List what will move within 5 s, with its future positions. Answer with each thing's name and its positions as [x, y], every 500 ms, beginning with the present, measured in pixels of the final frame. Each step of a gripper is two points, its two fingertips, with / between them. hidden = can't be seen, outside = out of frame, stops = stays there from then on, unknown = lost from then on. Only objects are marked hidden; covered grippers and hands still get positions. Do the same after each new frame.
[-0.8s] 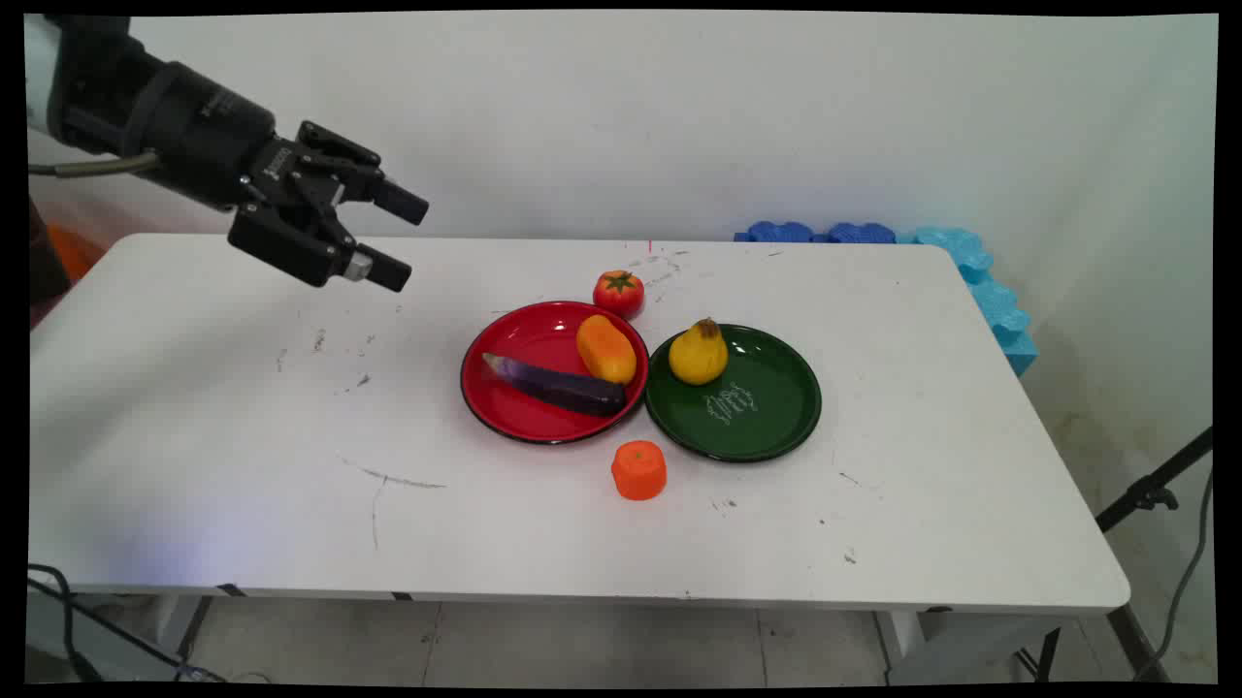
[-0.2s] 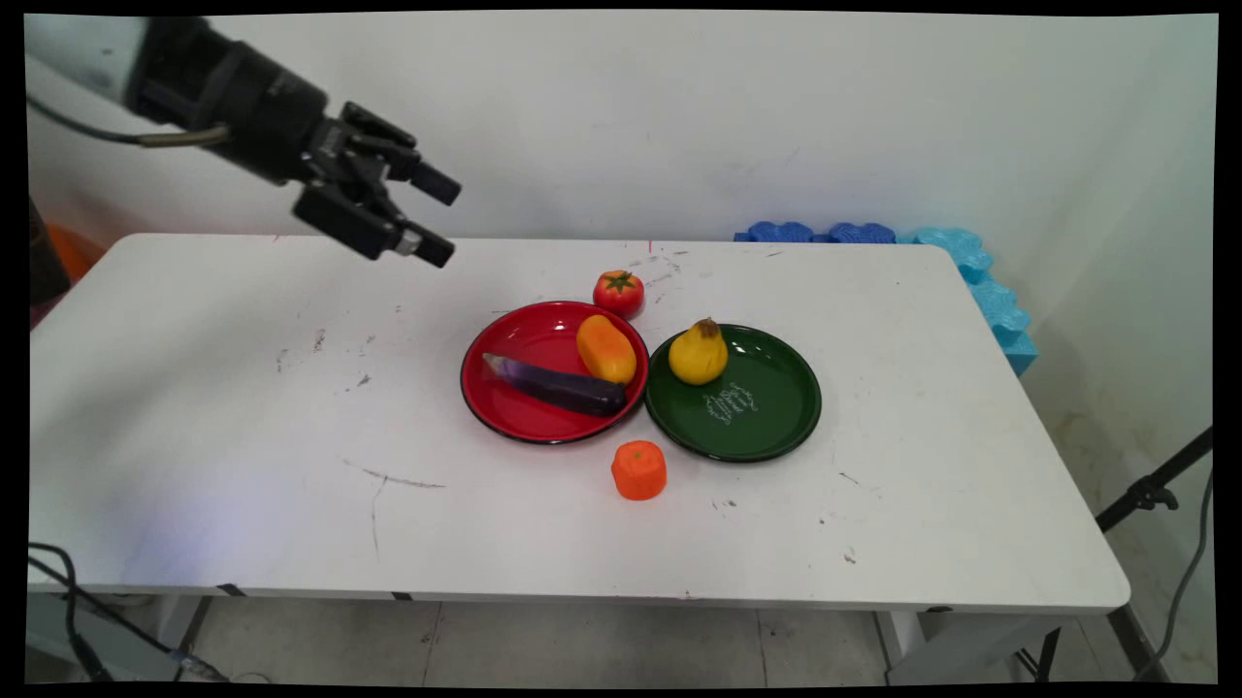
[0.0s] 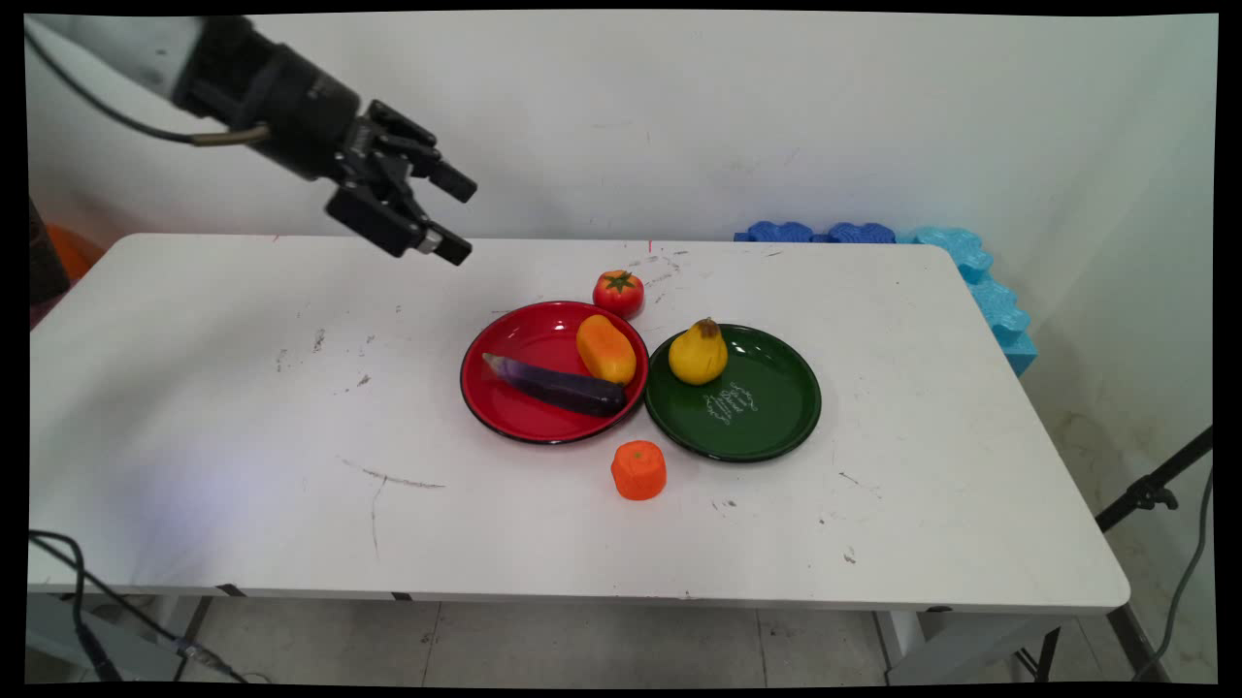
purple eggplant: [559, 386] [559, 386] [559, 386] [559, 386] [559, 386] [560, 386] [562, 386] [561, 382] [558, 353] [567, 350] [585, 394]
black robot gripper: [466, 256]/[472, 192] [484, 290]/[494, 227] [492, 340]/[510, 279] [498, 379]/[523, 322] [514, 399]/[540, 344] [530, 404]/[551, 358] [544, 397]/[556, 369] [544, 392]/[555, 367] [545, 366]/[555, 342] [554, 362]/[564, 338] [576, 406]/[584, 380]

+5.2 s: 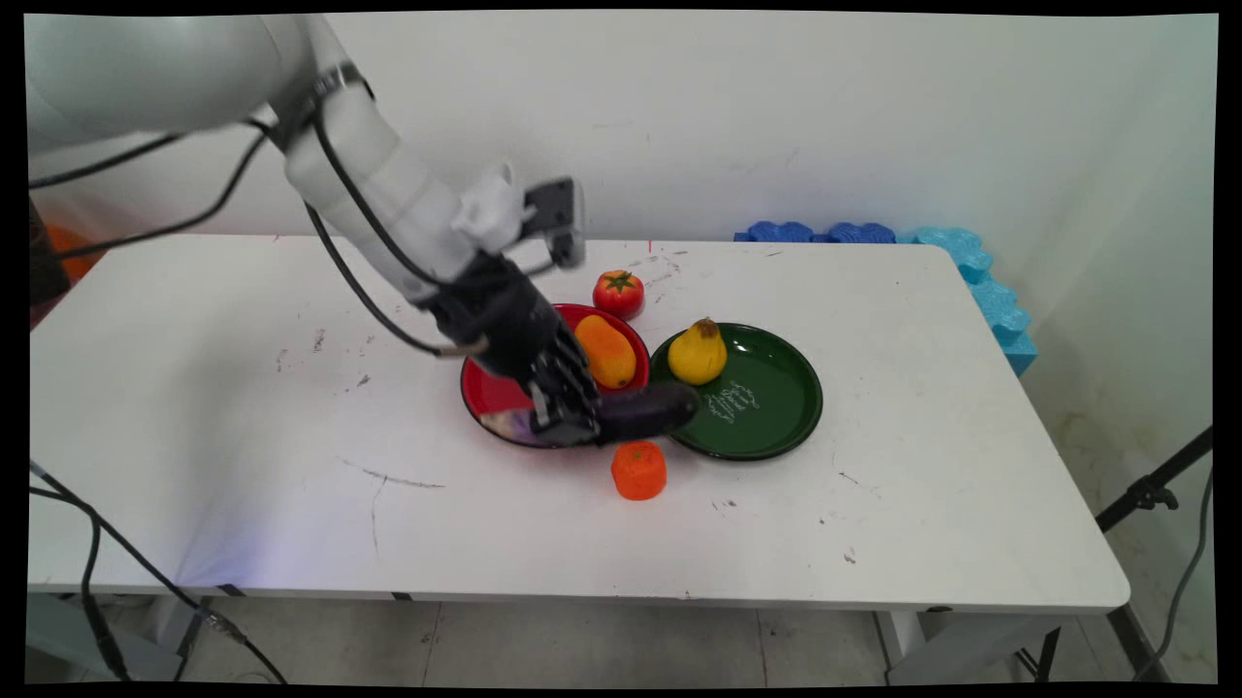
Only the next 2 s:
purple eggplant: [592, 417] [608, 470] [617, 499] [626, 517] [635, 529]
black robot gripper: [586, 430]/[594, 403] [606, 487]/[614, 458] [615, 516]/[621, 486] [627, 538]/[631, 500] [639, 554]/[640, 508]

